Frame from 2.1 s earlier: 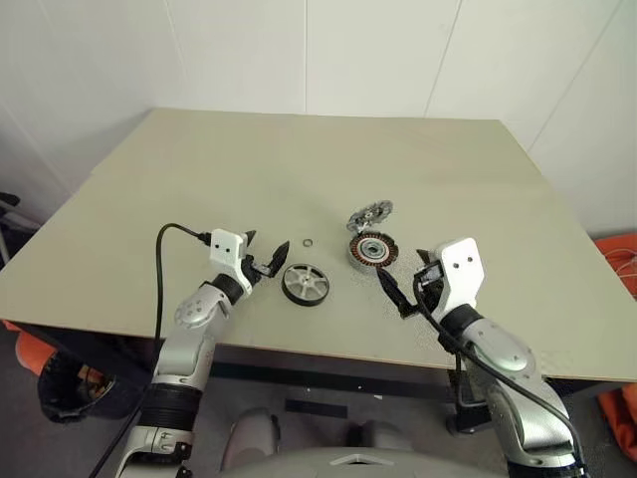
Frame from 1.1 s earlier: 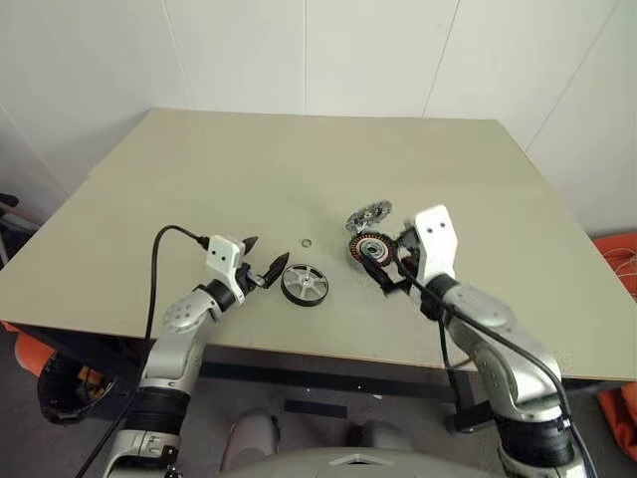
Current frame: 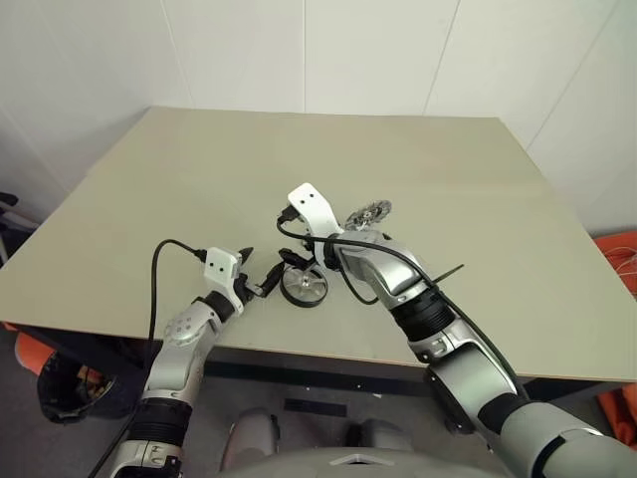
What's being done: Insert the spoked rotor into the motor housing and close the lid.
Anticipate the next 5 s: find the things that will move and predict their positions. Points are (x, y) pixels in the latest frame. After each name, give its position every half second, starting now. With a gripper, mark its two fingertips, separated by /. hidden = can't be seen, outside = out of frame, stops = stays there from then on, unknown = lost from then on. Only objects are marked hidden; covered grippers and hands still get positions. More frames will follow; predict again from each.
right gripper: (279, 251)/(307, 230) (281, 249)/(308, 233) (285, 247)/(308, 236) (289, 248)/(309, 238) (293, 245)/(307, 239) (290, 241)/(296, 238) (270, 233)/(275, 229) (320, 232)/(325, 228) (355, 247)/(361, 242) (366, 251)/(372, 247) (366, 250)/(372, 245)

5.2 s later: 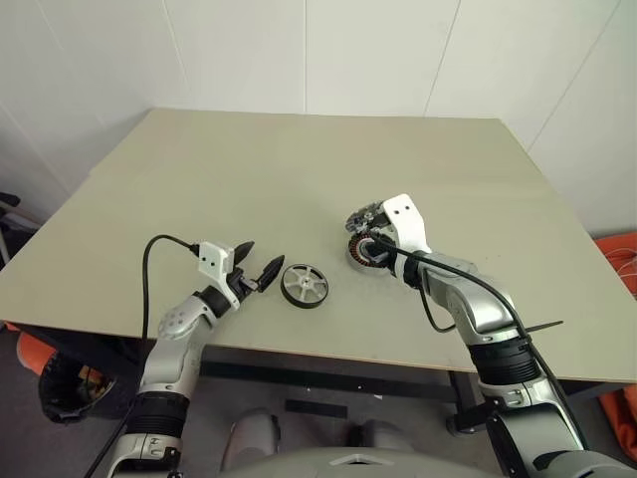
right gripper: (366, 249)/(372, 245) (365, 248)/(371, 245) (366, 245)/(371, 241) (363, 242)/(369, 238) (361, 242)/(367, 238) (363, 244)/(369, 240) (369, 249)/(374, 245) (370, 246)/(375, 242) (369, 240)/(374, 236) (361, 242)/(366, 236) (351, 244)/(357, 237)

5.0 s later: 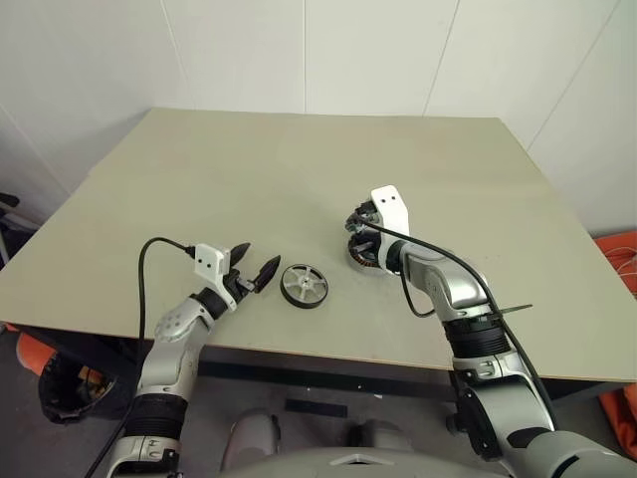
spoked rotor: (305, 286) (305, 286) (305, 286) (305, 286) (305, 286) (305, 286) (307, 284) (311, 281) (321, 271) (336, 262) (355, 256)
left gripper: (250, 243)/(281, 256) (253, 255)/(281, 269) (265, 284)/(287, 296) (277, 304)/(288, 307) (290, 282)/(296, 282) (295, 269)/(300, 270) (296, 274)/(301, 275) (299, 275)/(304, 276) (306, 264)/(311, 265) (321, 255)/(326, 257) (339, 249)/(344, 251)
right gripper: (351, 244)/(357, 237) (362, 243)/(371, 235) (366, 246)/(378, 238) (366, 245)/(379, 238) (366, 243)/(378, 237) (366, 241)/(378, 236) (366, 239)/(378, 235) (365, 236)/(377, 233) (368, 236)/(380, 233) (371, 237)/(383, 234) (373, 237)/(385, 234)

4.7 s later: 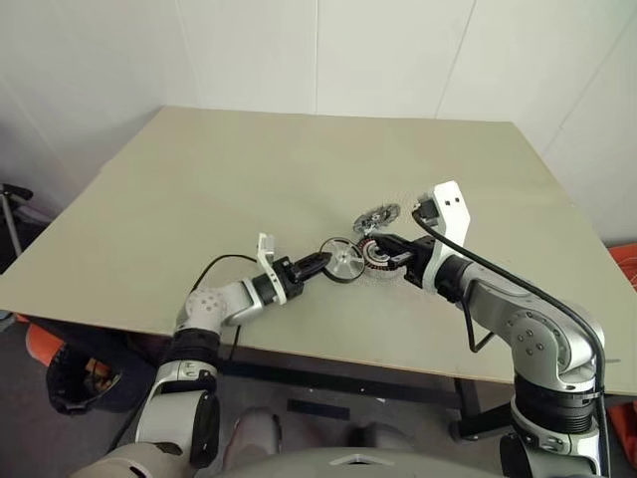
spoked rotor: (342, 260) (363, 254) (380, 248) (382, 252) (382, 251) (382, 248) (381, 248) (373, 254) (366, 259) stops
left gripper: (327, 253)/(332, 255) (347, 247)/(352, 249) (363, 239)/(368, 241) (365, 242)/(370, 245) (366, 242)/(371, 244) (366, 236)/(371, 239) (361, 237)/(367, 241) (352, 249)/(357, 252) (345, 258)/(350, 260) (329, 263)/(342, 267) (327, 260)/(345, 276)

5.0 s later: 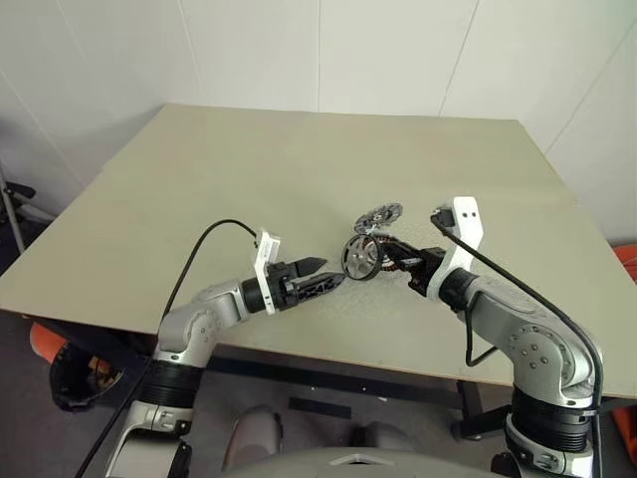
spoked rotor: (362, 257) (360, 257) (360, 257) (360, 257) (362, 257) (370, 261) (387, 246) (382, 243) (379, 243) (381, 247) (383, 252)
right gripper: (376, 242)/(389, 237) (374, 250)/(399, 250) (369, 254)/(388, 256) (367, 253)/(378, 253) (370, 254)/(377, 251) (385, 260)/(391, 259) (401, 248)/(406, 247) (395, 245)/(400, 243) (392, 243)/(398, 241) (398, 242)/(405, 241) (403, 241)/(412, 241)

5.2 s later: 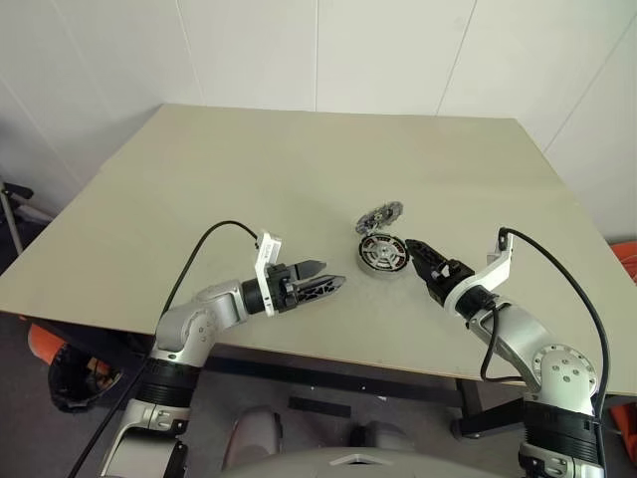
left gripper: (327, 264)/(346, 278) (327, 264)/(345, 278) (327, 260)/(345, 278) (326, 257)/(345, 283) (327, 262)/(345, 294) (331, 265)/(350, 298) (333, 264)/(352, 298) stops
right gripper: (405, 241)/(414, 241) (388, 240)/(393, 237) (371, 247)/(378, 243) (373, 249)/(384, 241) (379, 260)/(397, 241) (377, 275)/(395, 245) (369, 291)/(381, 250) (372, 288)/(383, 249) (374, 282)/(382, 247) (376, 277)/(383, 246) (378, 275)/(384, 246)

